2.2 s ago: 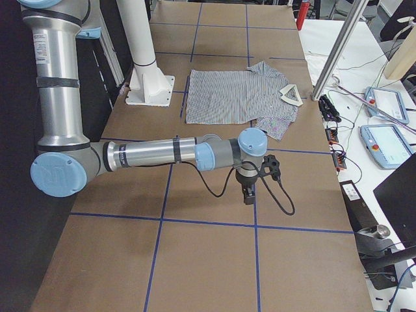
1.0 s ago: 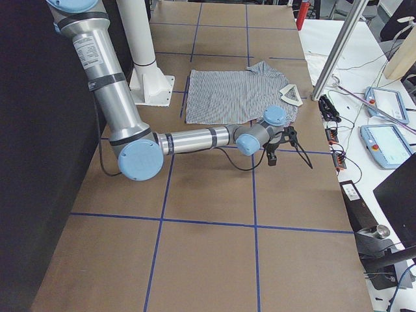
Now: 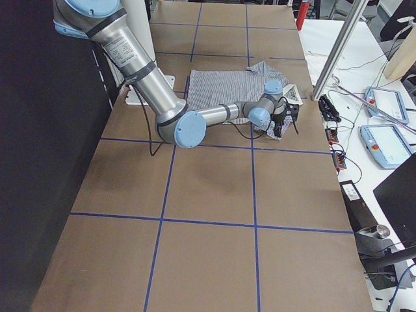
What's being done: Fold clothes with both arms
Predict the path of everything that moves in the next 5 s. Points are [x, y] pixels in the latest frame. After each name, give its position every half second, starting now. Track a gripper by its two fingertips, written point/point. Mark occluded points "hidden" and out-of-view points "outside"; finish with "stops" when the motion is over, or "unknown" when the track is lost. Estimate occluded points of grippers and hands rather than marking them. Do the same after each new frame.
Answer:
robot's right gripper: [282, 128]/[280, 139] [283, 133]/[280, 141] [281, 136]/[281, 137] [276, 119]/[276, 119] [280, 126]/[279, 130] [282, 135]/[280, 142] [281, 137]/[279, 143] [279, 138]/[278, 141] [279, 126]/[279, 126] [271, 104]/[271, 104] [277, 105]/[276, 106]

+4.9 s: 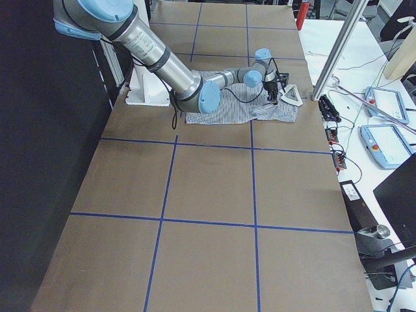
robot's left gripper: outside/[240, 1] outside/[242, 2] [253, 17]/[252, 20] [260, 44]/[263, 49] [264, 56]/[266, 61] [263, 59]/[265, 64] [263, 61]/[264, 64] [266, 64]/[266, 64] [268, 70]/[268, 70] [272, 74]/[272, 74] [273, 76]/[273, 76]
robot's right gripper: [275, 103]/[275, 103] [280, 97]/[278, 104] [268, 86]/[264, 99] [259, 85]/[255, 99] [256, 87]/[253, 101] stops

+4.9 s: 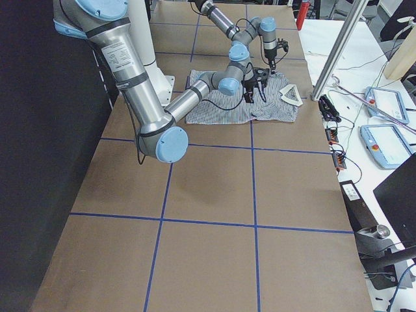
robot's left gripper: [273, 76]/[273, 76] [272, 76]/[273, 79] [264, 70]/[265, 73] [246, 59]/[246, 62] [243, 59]/[243, 61] [243, 59]/[243, 61] [243, 59]/[243, 61] [241, 57]/[242, 59] [221, 60]/[223, 63] [199, 66]/[201, 71] [196, 68]/[198, 72]
robot's right gripper: [256, 88]/[253, 103] [256, 88]/[252, 103] [246, 86]/[240, 100] [211, 96]/[204, 107] [200, 111]/[192, 120] [195, 116]/[188, 123] [190, 121]/[186, 125] [188, 118]/[188, 118] [188, 113]/[188, 113] stops

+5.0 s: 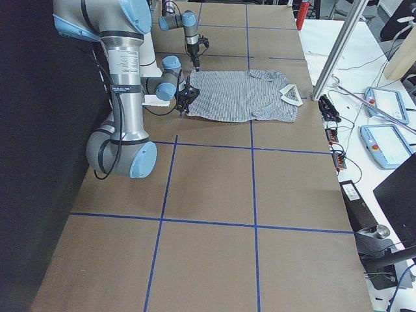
striped polo shirt: [242, 96] [242, 96] [241, 96] [240, 96] [238, 96] [238, 96] [241, 96] [245, 97] [249, 98] [252, 98] [254, 98]
robot's left gripper: [196, 68]/[198, 72] [195, 69]/[197, 73] [195, 70]/[196, 73] [194, 70]/[195, 73] [193, 72]/[193, 72] [185, 66]/[185, 66] [185, 59]/[185, 59] [223, 61]/[223, 61] [254, 58]/[254, 59] [266, 66]/[266, 66] [267, 66]/[268, 67]
robot's right gripper: [188, 113]/[188, 113] [188, 112]/[187, 113] [188, 112]/[187, 112] [188, 111]/[187, 112] [187, 111]/[187, 111] [173, 108]/[173, 108] [180, 105]/[180, 105] [221, 105]/[220, 105] [262, 113]/[262, 114] [275, 117]/[275, 117] [274, 116]/[272, 118]

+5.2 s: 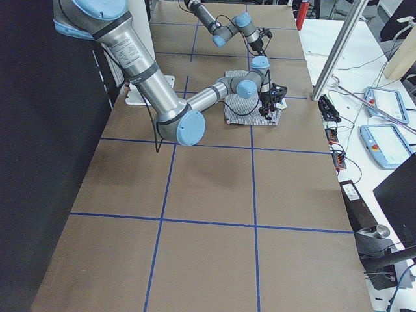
striped polo shirt: [254, 98] [254, 98] [254, 98] [254, 98] [254, 98] [254, 98] [241, 102] [223, 108] [205, 111] [201, 112] [201, 112]
robot's left gripper: [267, 65]/[268, 66] [265, 61]/[266, 62] [264, 62]/[265, 63] [264, 62]/[265, 63] [263, 62]/[264, 63] [263, 62]/[264, 64] [263, 62]/[264, 64] [251, 63]/[252, 64] [233, 64]/[234, 64] [215, 73]/[217, 75] [208, 77]/[209, 80]
robot's right gripper: [272, 114]/[269, 119] [246, 110]/[238, 119] [229, 116]/[221, 125] [231, 119]/[225, 124] [230, 121]/[228, 123] [228, 122]/[228, 122] [205, 118]/[205, 118] [161, 112]/[161, 112] [161, 109]/[155, 114] [187, 99]/[175, 110] [195, 101]/[183, 112]

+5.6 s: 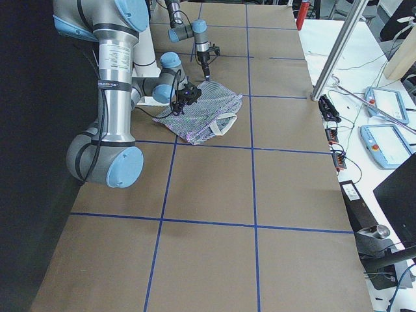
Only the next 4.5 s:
striped polo shirt: [201, 112] [201, 112] [201, 112] [201, 111] [208, 107] [223, 101] [238, 94] stops
robot's left gripper: [207, 78]/[208, 82] [207, 79]/[208, 82] [207, 80]/[209, 82] [210, 79]/[210, 80] [224, 72]/[224, 72] [255, 74]/[255, 74] [274, 71]/[275, 72] [273, 62]/[273, 64] [263, 57]/[264, 59] [263, 57]/[263, 59]
robot's right gripper: [195, 103]/[184, 114] [195, 104]/[184, 115] [196, 106]/[184, 116] [196, 107]/[184, 117] [197, 106]/[186, 117] [203, 106]/[190, 117] [210, 101]/[198, 112] [217, 91]/[207, 102] [209, 88]/[206, 99] [204, 89]/[205, 97]

